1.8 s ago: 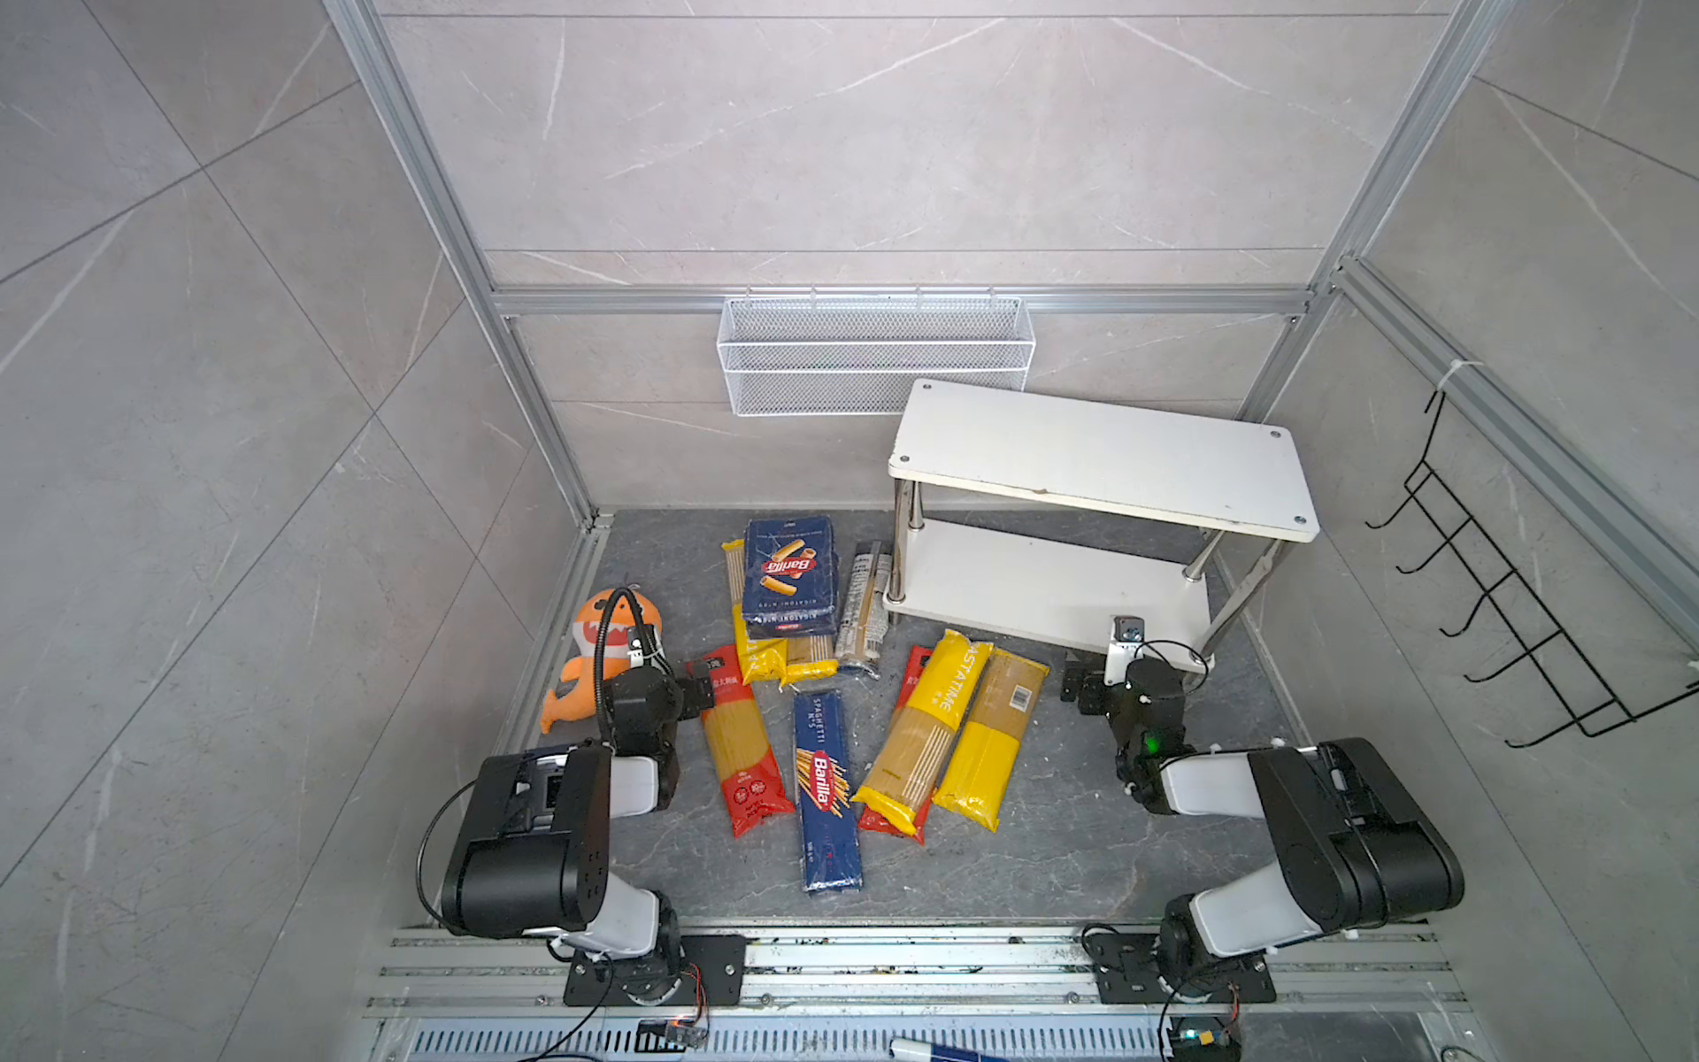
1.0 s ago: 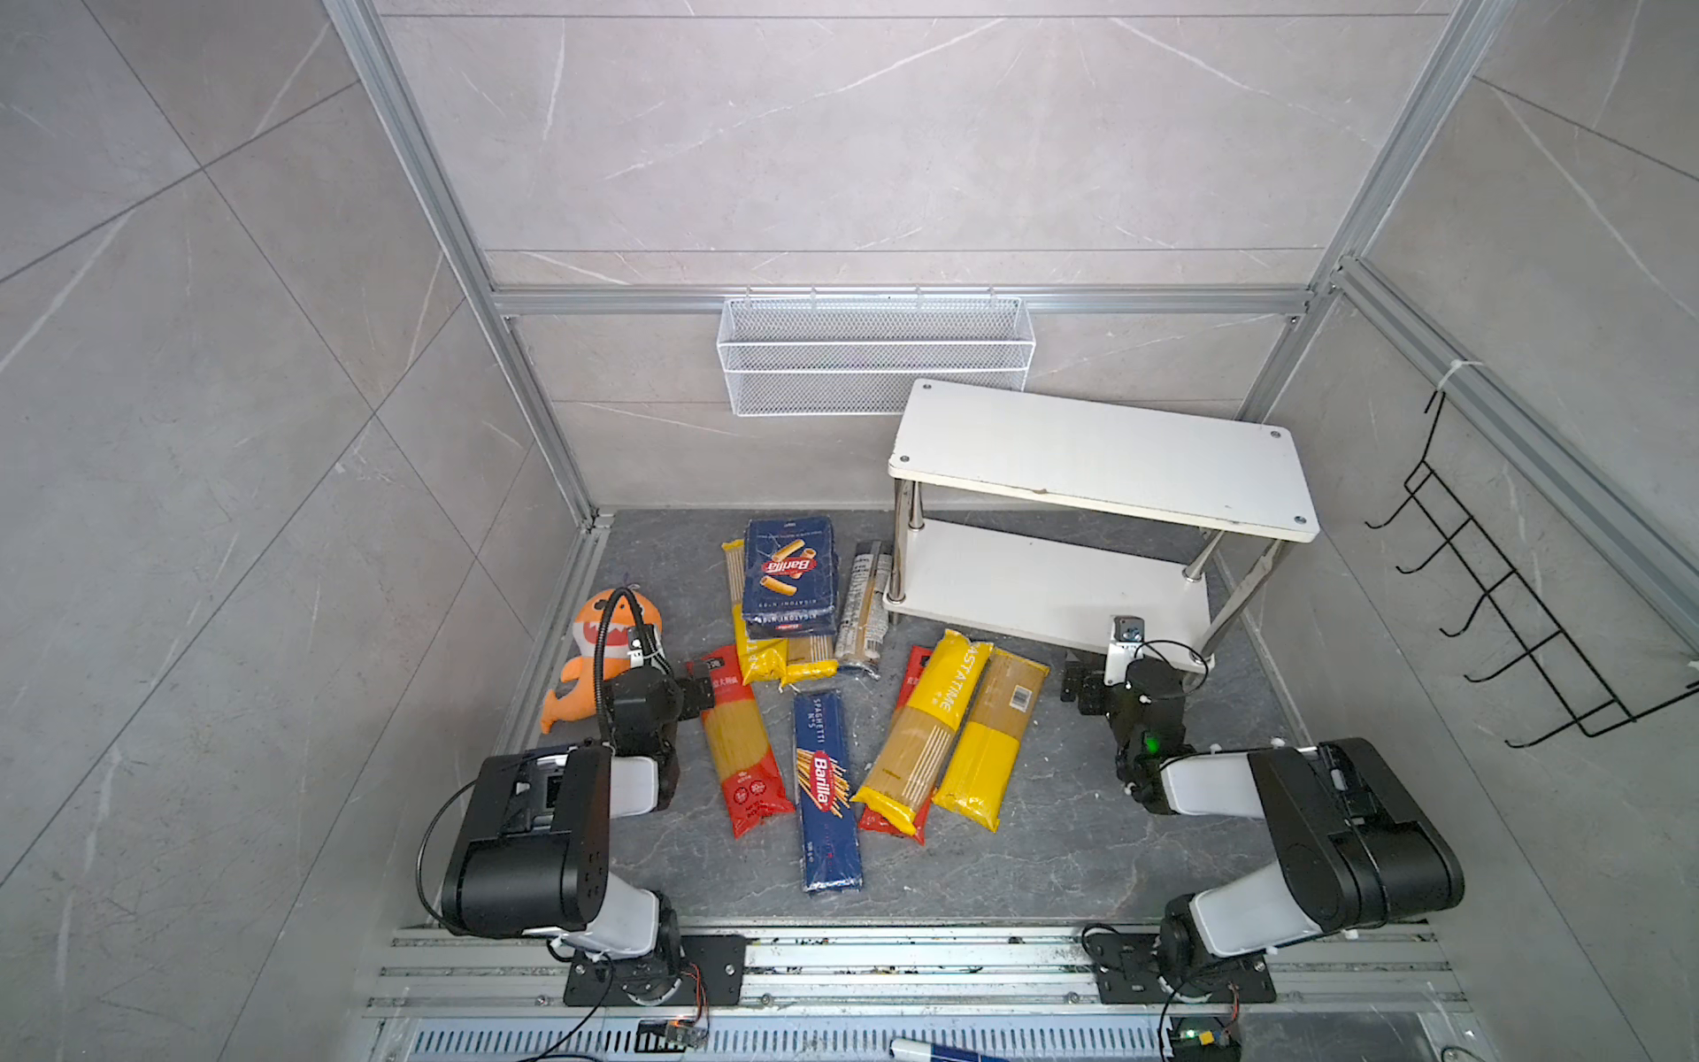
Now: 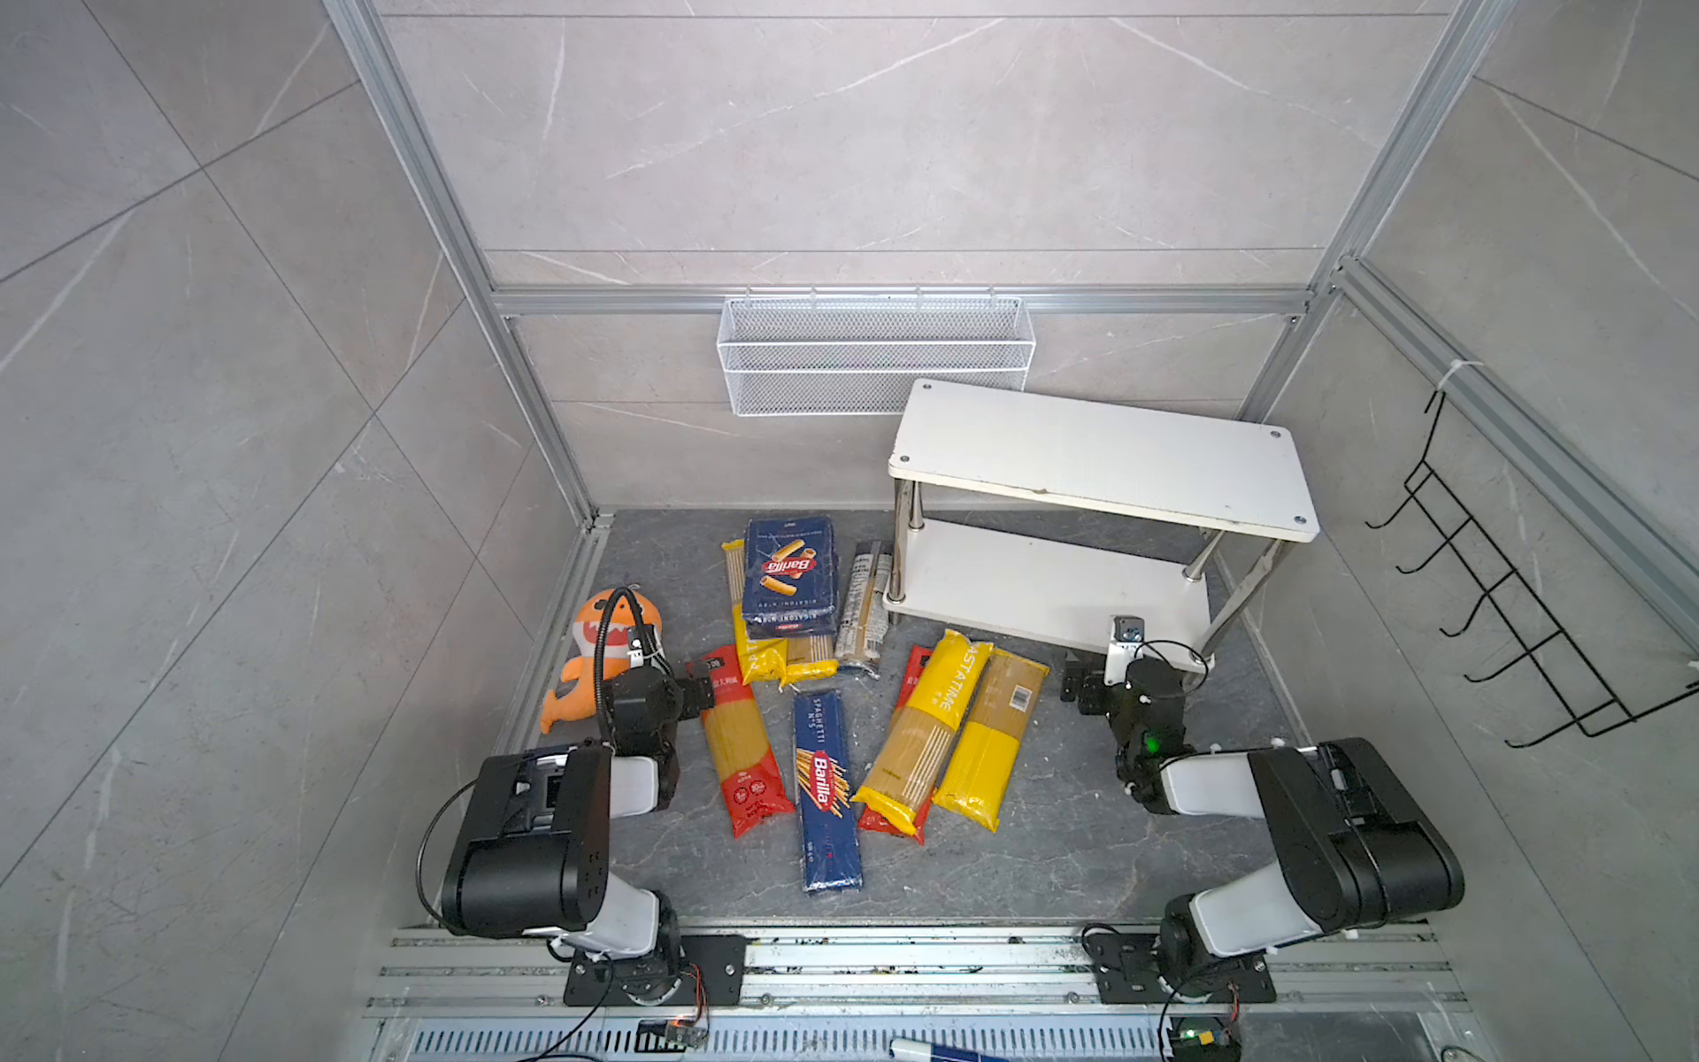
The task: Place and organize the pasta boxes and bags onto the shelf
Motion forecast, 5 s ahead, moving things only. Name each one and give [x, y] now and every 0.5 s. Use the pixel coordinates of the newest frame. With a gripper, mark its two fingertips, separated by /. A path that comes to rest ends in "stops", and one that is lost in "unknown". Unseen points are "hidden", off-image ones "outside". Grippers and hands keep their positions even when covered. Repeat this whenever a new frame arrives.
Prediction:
yellow spaghetti bag: [924, 727] [924, 727] [924, 727] [924, 727] [924, 727] [923, 727] [920, 726] [920, 747] [913, 741] [892, 640] [956, 516]
left gripper: [706, 704]/[706, 680] [706, 680]/[704, 653] [777, 691]/[776, 662] [784, 732]/[783, 701] [783, 759]/[783, 727] [783, 760]/[781, 728] [785, 763]/[784, 731] [785, 762]/[785, 730] [780, 761]/[777, 729] [778, 751]/[775, 720] [793, 732]/[791, 697]
right gripper: [1065, 698]/[1067, 664] [1051, 666]/[1054, 627] [1029, 704]/[1032, 658] [963, 764]/[964, 716] [905, 786]/[905, 735] [876, 775]/[875, 725] [895, 777]/[889, 723] [913, 791]/[911, 735] [909, 777]/[925, 742] [897, 688]/[895, 674] [950, 564]/[947, 550]

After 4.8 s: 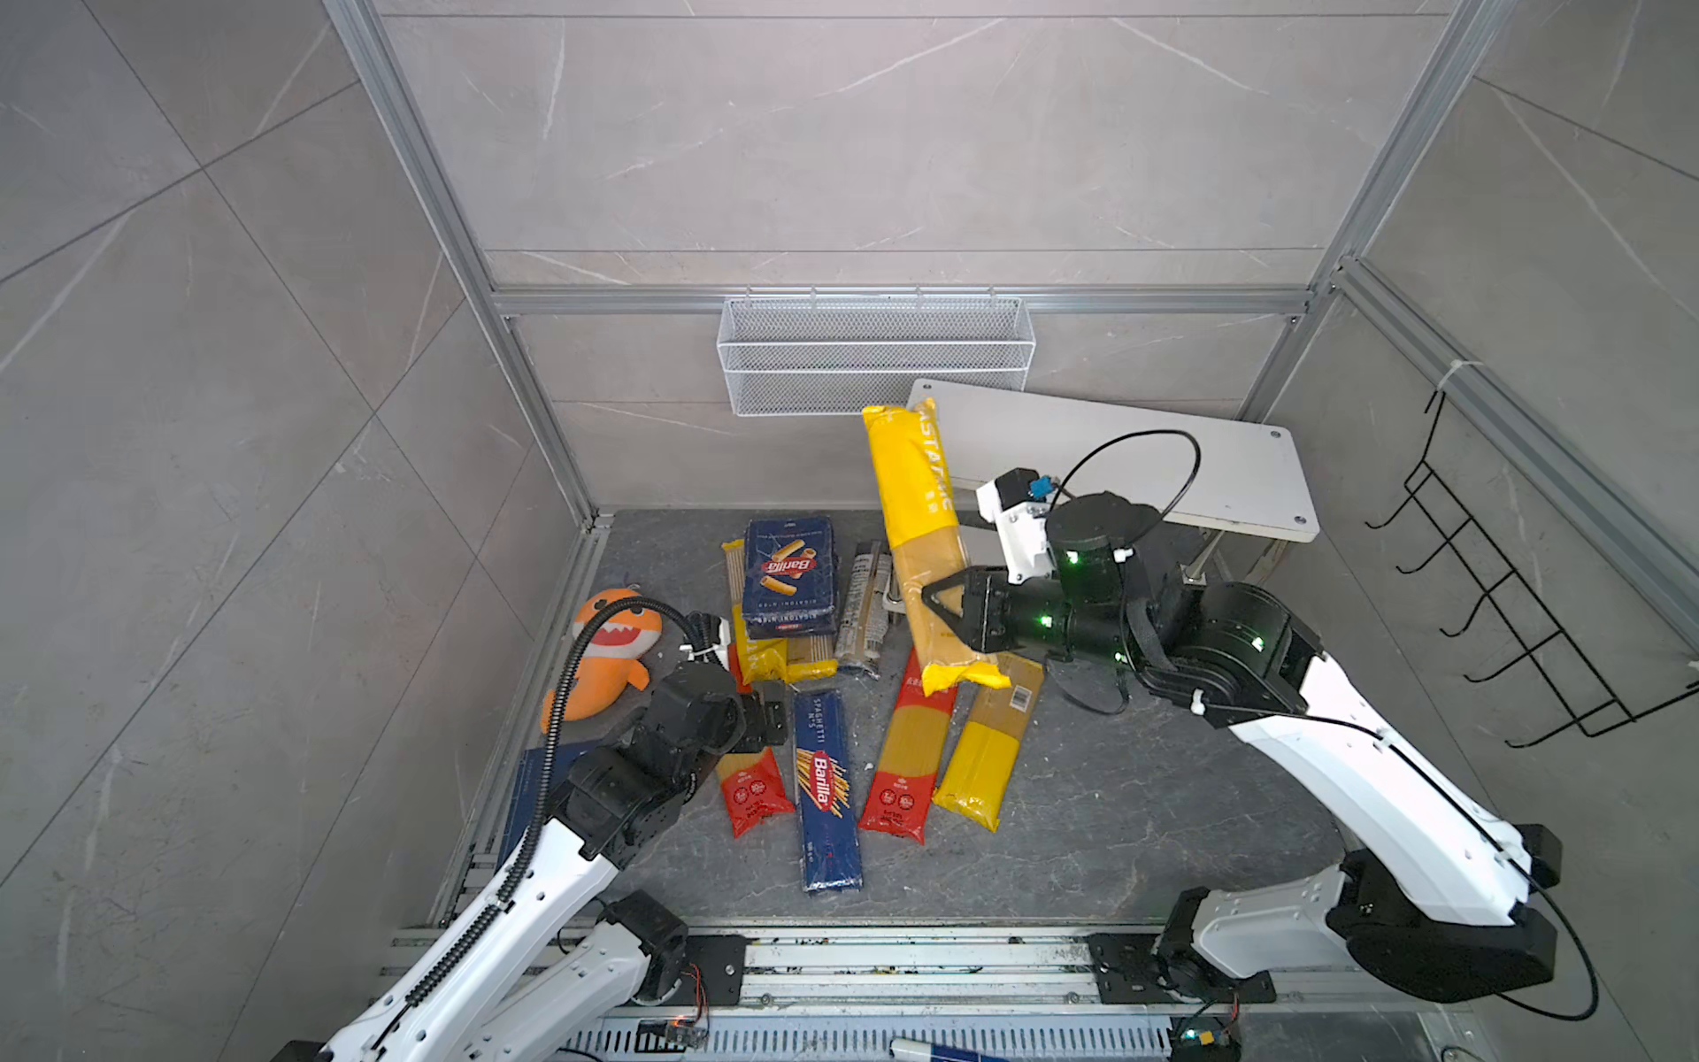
yellow spaghetti bag: [926, 550] [1001, 465] [1017, 449] [993, 443] [977, 443] [1093, 445] [1166, 446] [1066, 444] [977, 442] [950, 439] [945, 442]
left gripper: [783, 738]/[781, 704] [807, 722]/[807, 688] [818, 712]/[820, 680] [819, 713]/[822, 680] [820, 714]/[823, 680] [832, 710]/[835, 677] stops
right gripper: [926, 603]/[924, 587] [985, 507]/[982, 494] [1001, 483]/[998, 470] [977, 476]/[975, 463] [961, 473]/[958, 462] [1072, 476]/[1070, 462] [1141, 477]/[1141, 461] [1047, 473]/[1047, 459] [964, 466]/[964, 454] [943, 447]/[941, 434] [980, 465]/[944, 422]

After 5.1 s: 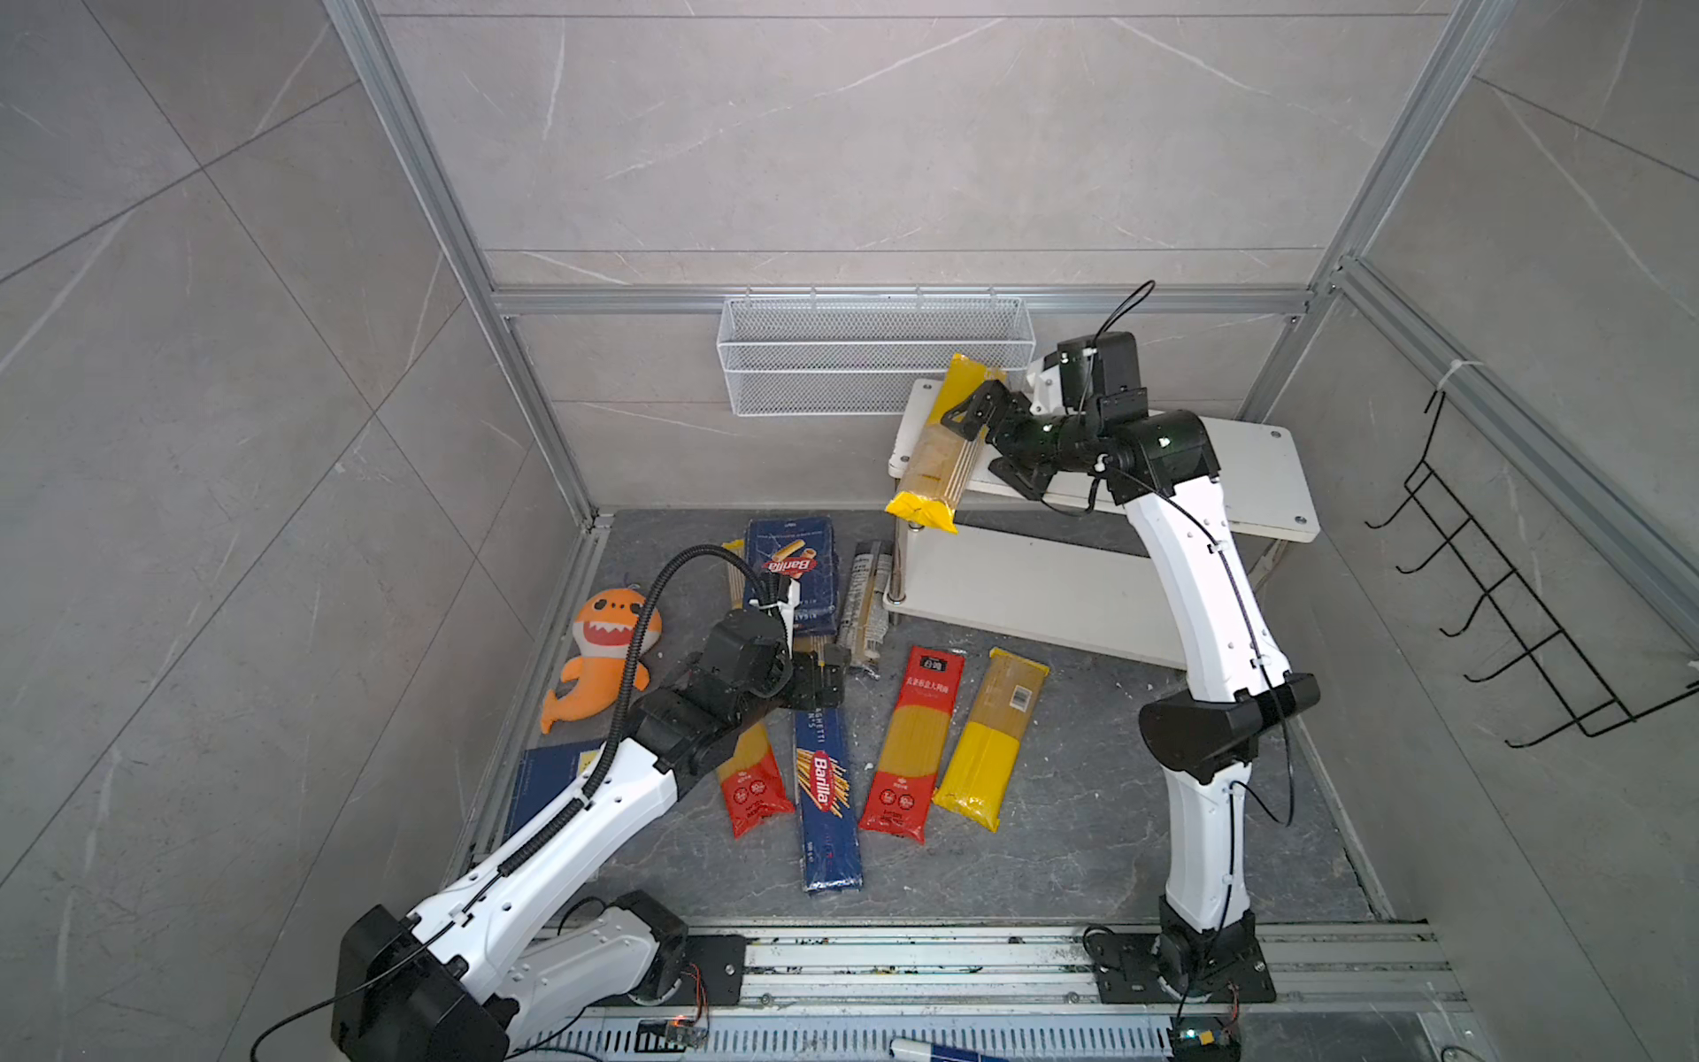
yellow spaghetti bag with barcode: [990, 738] [990, 738] [990, 738] [990, 738] [990, 738] [990, 738] [997, 755] [1003, 771] [1025, 769] [1066, 727] [1054, 599]
left gripper: [839, 704]/[842, 666] [837, 705]/[840, 670] [831, 716]/[833, 680] [818, 741]/[818, 706] [810, 754]/[807, 720] [807, 762]/[804, 727] [813, 765]/[811, 731] [818, 769]/[818, 734] [877, 767]/[884, 725] [934, 761]/[946, 707] [900, 743]/[909, 693]
right gripper: [990, 470]/[945, 419] [1030, 559]/[1005, 524] [1052, 681]/[1041, 652] [1003, 741]/[1017, 698] [972, 762]/[980, 717] [942, 767]/[950, 706] [962, 783]/[975, 725] [982, 798]/[999, 744] [1013, 803]/[1019, 769] [1057, 775]/[1051, 759] [1040, 656]/[1035, 640]

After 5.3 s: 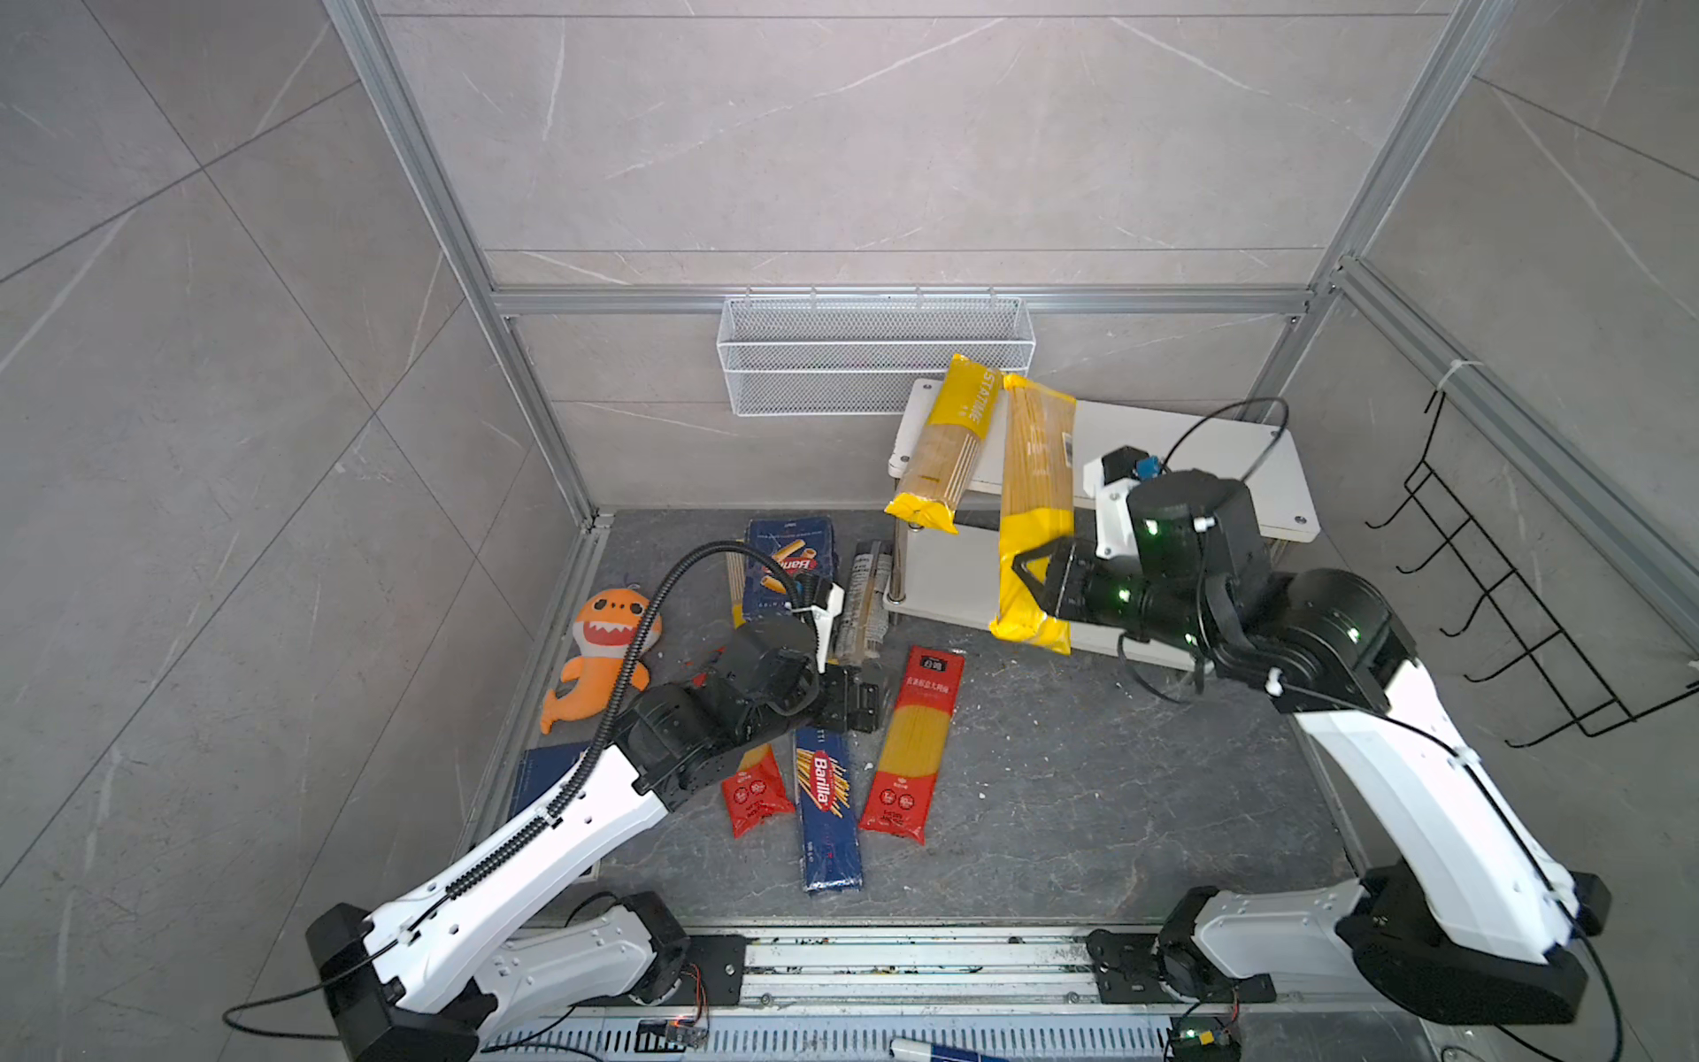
yellow spaghetti bag with barcode: [1035, 515] [1031, 461] [1014, 441] stops
left gripper: [873, 730]/[881, 685] [850, 710]/[856, 662] [840, 700]/[848, 650] [826, 704]/[834, 661] [813, 731]/[814, 691] [801, 757]/[795, 720] [791, 768]/[781, 734] [791, 780]/[781, 745] stops
right gripper: [1019, 576]/[1014, 560] [1017, 498]/[1013, 485] [1007, 457]/[1005, 444] [1017, 446]/[1003, 422] [1057, 590]/[1039, 558] [1089, 729]/[1068, 690] [1008, 783]/[995, 747] [925, 784]/[928, 733] [877, 777]/[877, 718] [871, 792]/[862, 738] [910, 802]/[898, 759]

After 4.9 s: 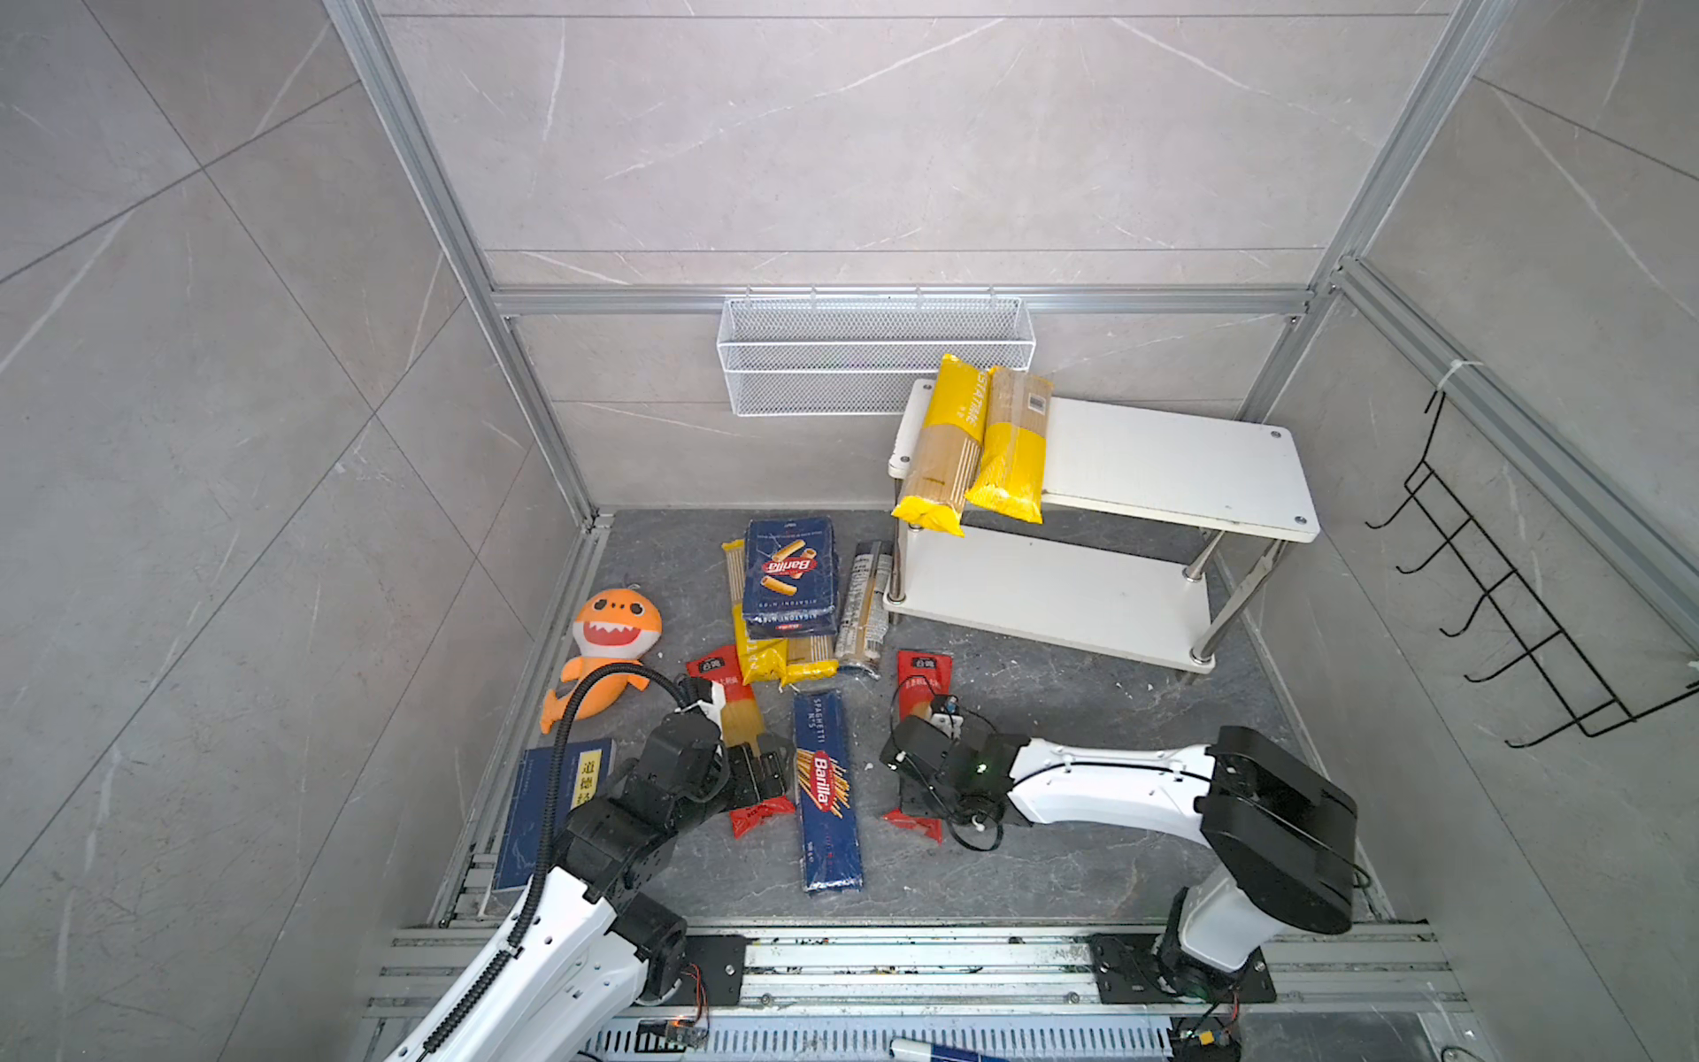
red spaghetti bag: [918, 746] [955, 766] [1002, 761] [1098, 725] [1111, 605] [1105, 454] [1095, 407] [1086, 435] [1075, 446] stops
left gripper: [789, 789]/[778, 751] [790, 785]/[780, 748] [795, 774]/[785, 736] [802, 756]/[794, 718] [802, 753]/[798, 713] [805, 746]/[803, 706] [808, 735]/[807, 696] [809, 735]/[807, 695] [804, 733]/[804, 693] [794, 762]/[786, 725] [786, 783]/[775, 746]
right gripper: [897, 794]/[884, 751] [950, 820]/[942, 787] [1002, 824]/[997, 807] [1097, 798]/[1089, 779] [1106, 696]/[1098, 677] [1088, 549]/[1082, 529] [1076, 464]/[1074, 449] [1073, 469]/[1070, 454] [1088, 451]/[1070, 427] [1136, 573]/[1112, 534] [1104, 658]/[1075, 619]

